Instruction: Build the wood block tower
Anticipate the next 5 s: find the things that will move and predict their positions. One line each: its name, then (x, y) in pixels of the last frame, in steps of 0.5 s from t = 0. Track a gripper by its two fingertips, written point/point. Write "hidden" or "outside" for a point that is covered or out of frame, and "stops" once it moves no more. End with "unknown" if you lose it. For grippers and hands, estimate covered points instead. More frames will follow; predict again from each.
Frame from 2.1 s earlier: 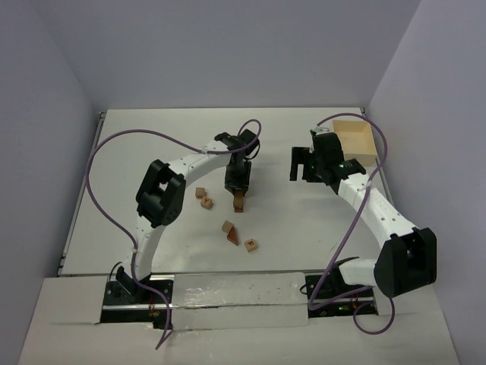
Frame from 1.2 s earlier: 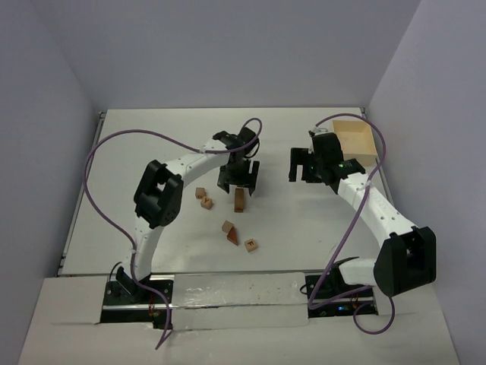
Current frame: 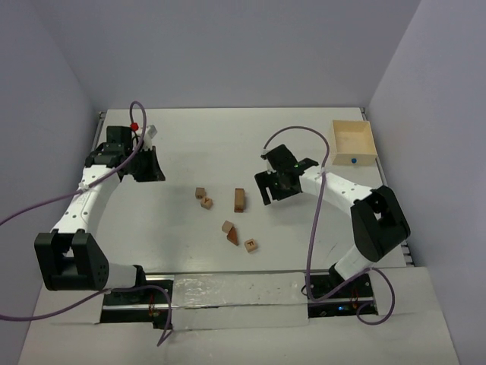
robot's right gripper: (264, 203)/(283, 196) (253, 206)/(271, 200) (248, 204)/(267, 199) (246, 202)/(267, 197) (246, 201)/(267, 197) (247, 204)/(269, 200) (246, 205)/(268, 200) (245, 205)/(267, 201) (245, 206)/(267, 201) (248, 206)/(269, 201) (268, 175)/(293, 165)

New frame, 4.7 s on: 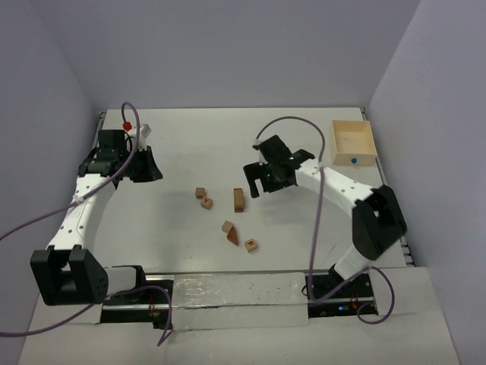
small wooden cube: (200, 193) (200, 193) (200, 193) (200, 193) (200, 193) (200, 193) (200, 193) (200, 193) (201, 193) (205, 186) (215, 178)
robot's left gripper: (161, 175)/(162, 175) (158, 174)/(158, 174) (150, 177)/(157, 178) (157, 184)/(161, 185) (172, 178)/(176, 184) (183, 175)/(183, 183) (200, 183)/(197, 191) (201, 187)/(196, 198) (201, 186)/(198, 196) (202, 188)/(201, 194) (217, 166)/(217, 173)
robot's right gripper: (253, 195)/(275, 188) (280, 175)/(305, 164) (305, 188)/(331, 175) (292, 194)/(313, 177) (271, 171)/(288, 152) (280, 175)/(297, 155) (306, 174)/(327, 160) (306, 181)/(327, 167) (307, 185)/(328, 170) stops

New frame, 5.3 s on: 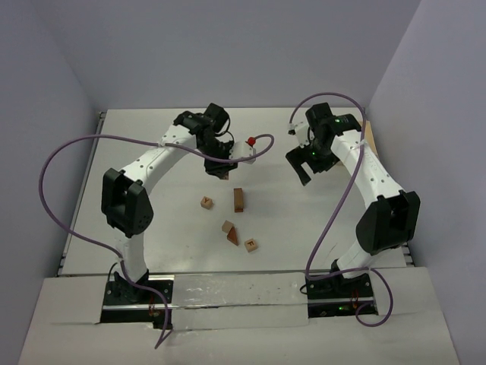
small wooden cube: (224, 175) (231, 181) (236, 184) (238, 187) (238, 188) (238, 191) stops
robot's left gripper: (223, 170)/(223, 177) (231, 177)/(231, 184) (237, 181)/(237, 187) (236, 184)/(237, 190) (238, 184)/(238, 190) (237, 187)/(238, 193) stops
robot's right gripper: (304, 184)/(324, 170) (313, 182)/(335, 171) (318, 178)/(340, 169) stops

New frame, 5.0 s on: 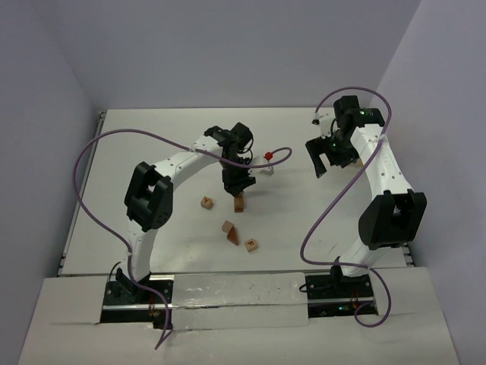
robot's left gripper: (236, 187)/(237, 196) (216, 159)/(219, 171) (174, 159)/(180, 161) (173, 165)/(180, 167) (172, 165)/(179, 166) (171, 164)/(178, 167) (171, 166)/(178, 168) (172, 165)/(179, 167) (172, 163)/(179, 166) (171, 164)/(178, 167) (169, 167)/(177, 170)
robot's right gripper: (318, 176)/(340, 167) (311, 171)/(333, 158) (279, 205)/(285, 190) (262, 240)/(259, 224) (254, 250)/(246, 231) (255, 255)/(245, 238) (253, 249)/(249, 240) (247, 214)/(245, 205) (245, 201)/(248, 193) (246, 192)/(255, 190) (236, 204)/(245, 202)

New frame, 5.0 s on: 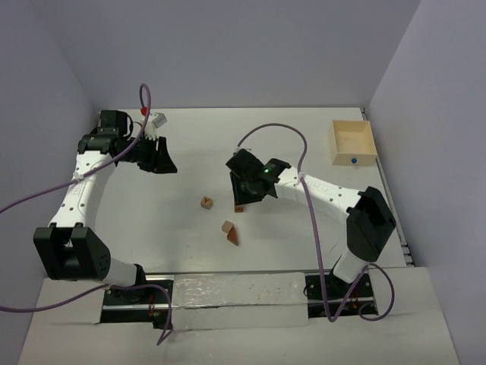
robot's left gripper: (170, 167)/(177, 170) (169, 167)/(177, 169) (169, 167)/(177, 169) (169, 167)/(177, 169) (169, 167)/(177, 169) (169, 167)/(177, 169) (169, 167)/(177, 169) (171, 167)/(178, 169) (171, 167)/(179, 169) (177, 163)/(184, 166) (181, 162)/(187, 166)
robot's right gripper: (237, 202)/(246, 201) (233, 203)/(242, 202) (236, 199)/(245, 198) (236, 200)/(245, 199) (235, 201)/(244, 200) (233, 200)/(244, 199) (227, 202)/(251, 199) (228, 199)/(252, 192) (235, 185)/(259, 177) (261, 154)/(284, 151) (283, 152)/(306, 152)

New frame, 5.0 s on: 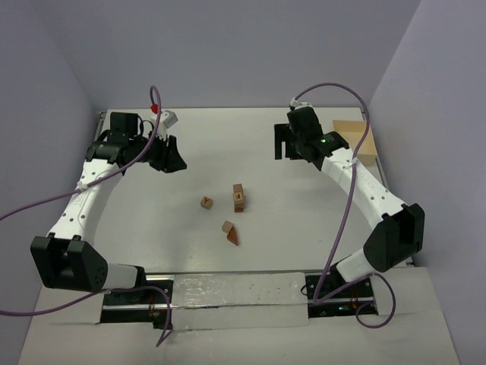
wooden cube with letter Y: (207, 203) (207, 203) (207, 203) (207, 203) (207, 203) (207, 203) (207, 203) (207, 203) (206, 202) (206, 191) (207, 176)
robot's left gripper: (180, 162)/(187, 166) (184, 164)/(189, 167) (187, 167)/(188, 167) (190, 168)/(190, 168) (188, 168)/(189, 168) (204, 182)/(208, 185) (206, 197)/(210, 200) (200, 199)/(211, 204) (201, 201)/(210, 205) (203, 199)/(208, 201) (204, 177)/(209, 181)
robot's right gripper: (279, 152)/(303, 151) (294, 153)/(317, 154) (294, 158)/(317, 159) (296, 168)/(319, 167) (299, 173)/(323, 169) (302, 176)/(325, 171) stops

